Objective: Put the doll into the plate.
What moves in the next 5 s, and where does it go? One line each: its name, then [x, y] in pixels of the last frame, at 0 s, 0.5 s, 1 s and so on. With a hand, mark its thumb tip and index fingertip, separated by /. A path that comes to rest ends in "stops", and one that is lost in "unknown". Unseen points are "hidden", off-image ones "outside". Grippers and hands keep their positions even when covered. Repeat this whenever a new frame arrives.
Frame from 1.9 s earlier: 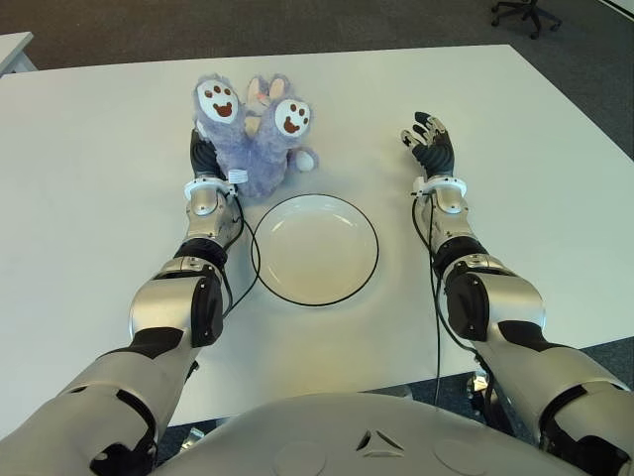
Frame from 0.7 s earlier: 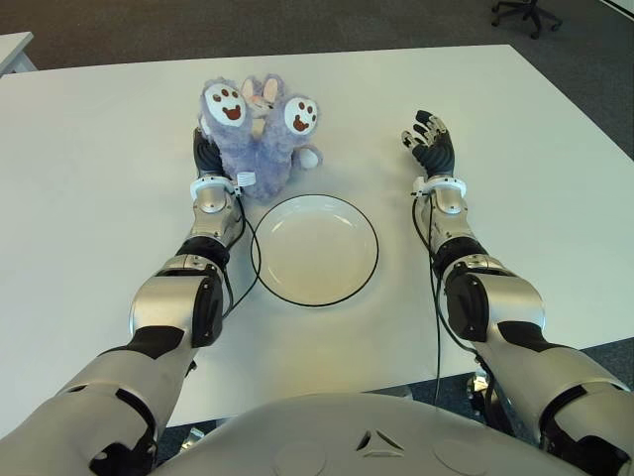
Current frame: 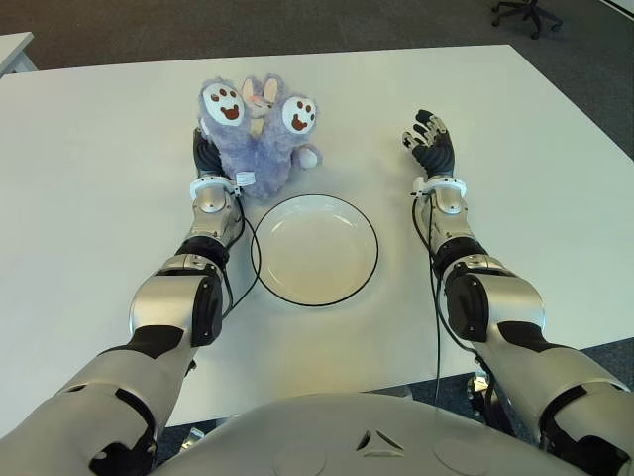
purple plush rabbit: [258, 137] [256, 136] [254, 131] [252, 125] [245, 118] [244, 115] [243, 113] [245, 111] [247, 105] [247, 97] [248, 93]
left robot hand: [231, 129]/[212, 109] [229, 129]/[211, 109] [224, 125]/[210, 108] [217, 119]/[209, 106] [207, 101]/[201, 91] [201, 94]/[196, 82] [199, 86]/[196, 74] [199, 79]/[198, 67] [201, 67]/[202, 56] [201, 55]/[204, 43] [203, 46]/[207, 34]

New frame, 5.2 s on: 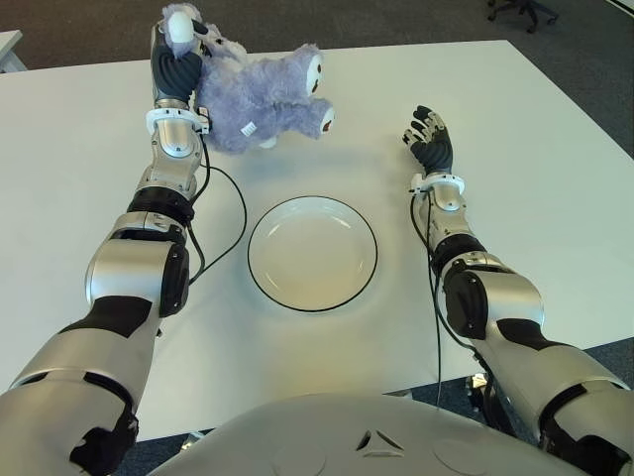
purple plush rabbit: [248, 91] [249, 84] [255, 72] [260, 75] [265, 78] [266, 81] [269, 87] [274, 96] [280, 102] [284, 109] [284, 119]
left robot hand: [203, 43]/[207, 31] [204, 29]/[210, 19] [207, 10]/[210, 0] [212, 10]/[214, 0] [218, 9]/[220, 0] [219, 11]/[223, 0] [224, 17]/[229, 5] [230, 26]/[237, 13] [237, 29]/[246, 15] [243, 36]/[254, 20] [249, 50]/[262, 36]

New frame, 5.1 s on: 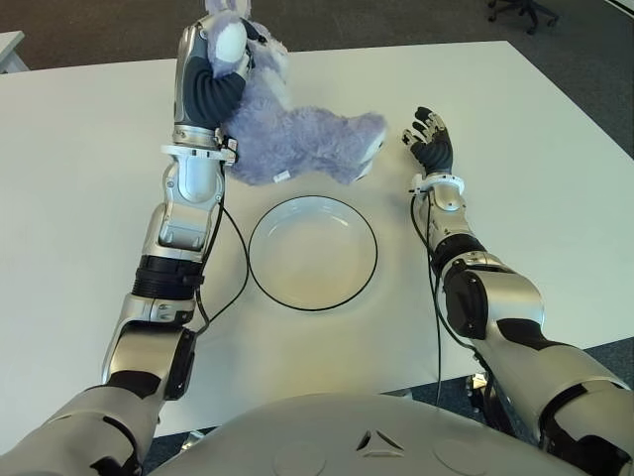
purple plush rabbit: [284, 121] [293, 136] [293, 141] [296, 151] [302, 162] [308, 172] [311, 177] [314, 182] [317, 187] stops
left robot hand: [250, 54]/[263, 40] [260, 68]/[273, 54] [266, 81]/[277, 64] [270, 91]/[282, 72] [278, 102]/[291, 85] [280, 111]/[294, 94] [283, 117]/[297, 100] [285, 122]/[299, 106] [287, 128]/[301, 112] stops

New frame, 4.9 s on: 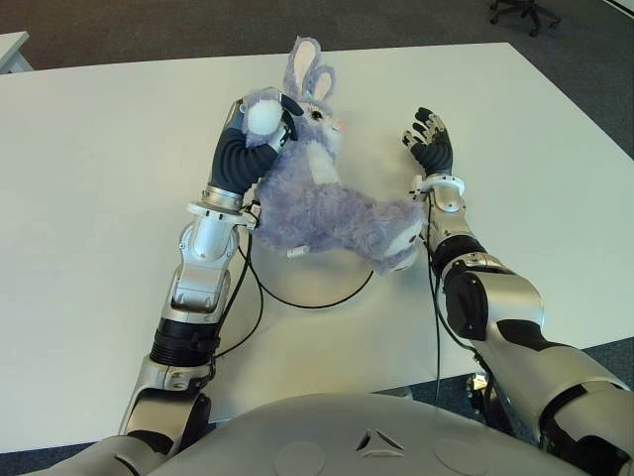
purple plush rabbit: [318, 189] [317, 189] [317, 189] [315, 193] [312, 194] [310, 198] [309, 198] [310, 198] [312, 201] [315, 206] [316, 209]
left robot hand: [287, 128]/[302, 113] [287, 128]/[302, 113] [287, 128]/[302, 114] [287, 132]/[301, 118] [286, 134]/[300, 121] [284, 140]/[299, 128] [283, 141]/[298, 132] [283, 143]/[298, 135] [288, 147]/[303, 138] [294, 152]/[309, 143] [295, 155]/[309, 145]

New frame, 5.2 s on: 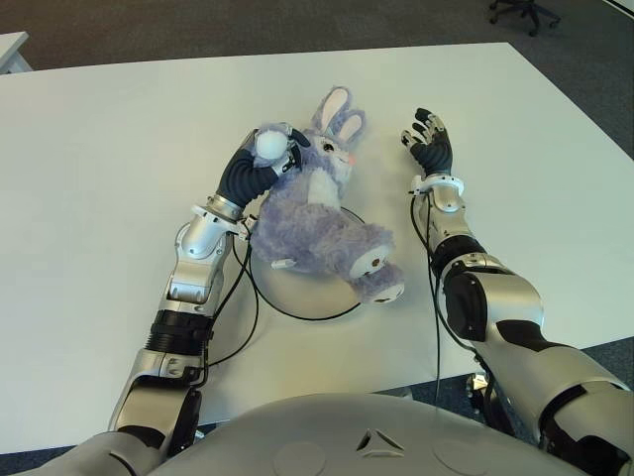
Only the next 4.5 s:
purple plush rabbit: [316, 209] [317, 210] [328, 210] [338, 209] stops
left robot hand: [294, 155]/[309, 145] [302, 159]/[305, 113] [301, 162]/[301, 109] [300, 165]/[297, 105] [296, 168]/[295, 102] [287, 166]/[289, 98] [278, 165]/[283, 94] [266, 157]/[275, 87] [244, 147]/[249, 76] [234, 140]/[234, 70]

